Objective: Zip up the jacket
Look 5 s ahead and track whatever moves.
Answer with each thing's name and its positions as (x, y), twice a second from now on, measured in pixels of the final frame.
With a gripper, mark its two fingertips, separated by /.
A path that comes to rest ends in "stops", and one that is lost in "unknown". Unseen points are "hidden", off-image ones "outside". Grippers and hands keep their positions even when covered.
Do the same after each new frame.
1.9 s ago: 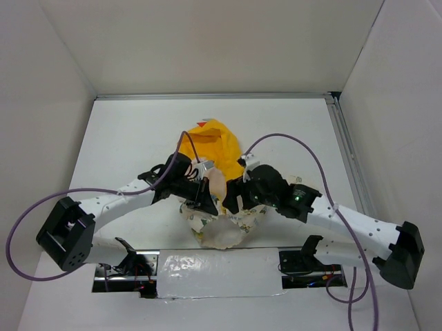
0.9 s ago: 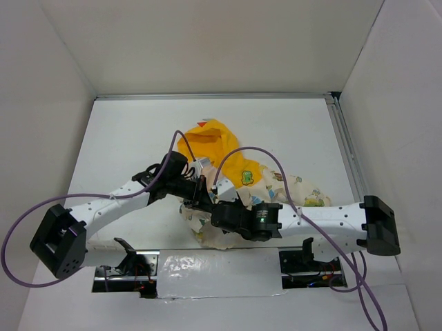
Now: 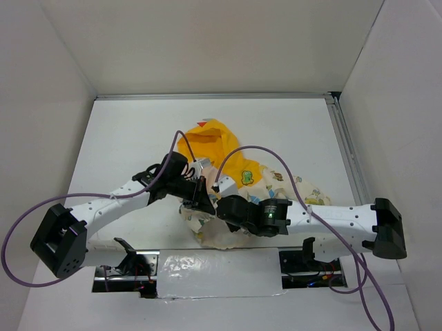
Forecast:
robot's left gripper: (215, 212)/(215, 212) (215, 217)/(215, 217) (219, 218)/(219, 218) (212, 209)/(220, 213) (199, 187)/(216, 202) (212, 186)/(222, 207) (213, 188)/(220, 200) (216, 194)/(216, 194) (218, 196)/(218, 196) stops
robot's right gripper: (226, 217)/(226, 216) (227, 215)/(227, 215) (230, 210)/(230, 210) (225, 217)/(225, 217) (226, 213)/(226, 213) (224, 198)/(224, 198) (225, 197)/(225, 197) (224, 194)/(224, 194) (228, 189)/(228, 189) (231, 173)/(232, 173) (225, 185)/(231, 185)

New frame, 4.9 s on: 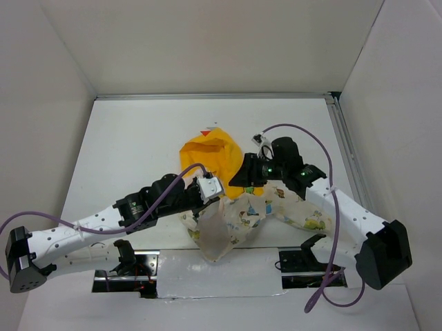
yellow and cream printed hooded jacket: (234, 197) (236, 193) (237, 192) (236, 191) (235, 190) (234, 190) (233, 191) (233, 191) (230, 192) (219, 183) (215, 182)
robot's left gripper: (220, 196)/(220, 196) (224, 187)/(224, 187) (229, 178)/(229, 178) (226, 180)/(226, 180) (217, 173)/(217, 173) (216, 172)/(216, 172) (214, 176)/(214, 176) (211, 176)/(211, 176) (196, 174)/(196, 174) (175, 154)/(175, 154) (166, 159)/(184, 166)
robot's right gripper: (228, 183)/(236, 183) (221, 183)/(224, 184) (222, 175)/(223, 177) (225, 176)/(226, 177) (231, 185)/(229, 185) (247, 169)/(243, 165) (271, 141)/(270, 120) (244, 142)/(251, 122) (225, 144)/(237, 137) (210, 154)/(226, 155) (199, 157)/(218, 162)

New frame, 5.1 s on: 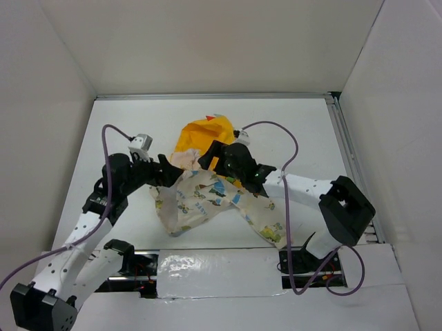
robot's left gripper: (164, 165)/(182, 169) (166, 189)/(182, 182) (172, 204)/(186, 197) (189, 198)/(194, 197) (194, 197)/(194, 197) (189, 190)/(189, 190) (191, 192)/(191, 192) (191, 193)/(191, 193) (191, 192)/(191, 192) (191, 193)/(191, 193) (191, 198)/(191, 198)
robot's right gripper: (199, 160)/(218, 166) (206, 174)/(224, 182) (205, 176)/(223, 184) (206, 173)/(223, 182) (201, 178)/(218, 180) (198, 198)/(206, 186) (191, 195)/(201, 180) (190, 201)/(195, 187) (191, 197)/(193, 191) (193, 193)/(196, 186) (193, 192)/(196, 186)

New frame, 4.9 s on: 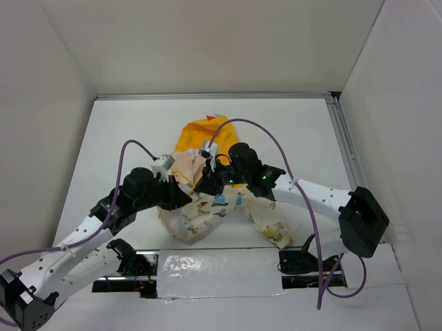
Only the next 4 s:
yellow and cream printed hooded jacket: (215, 184) (215, 184) (216, 184) (216, 184) (216, 184) (219, 182) (224, 179) (226, 176) (226, 175)
robot's left gripper: (191, 198)/(191, 198) (191, 199)/(191, 199) (193, 197)/(193, 197) (193, 198)/(193, 198) (193, 197)/(193, 197) (191, 198)/(191, 198) (189, 204)/(189, 204) (179, 205)/(193, 203) (161, 196)/(181, 185)
robot's right gripper: (194, 190)/(195, 187) (197, 191)/(202, 179) (200, 202)/(199, 191) (198, 198)/(197, 192) (197, 193)/(197, 193) (203, 181)/(203, 181) (232, 141)/(232, 141) (238, 124)/(257, 125) (278, 110)/(299, 117)

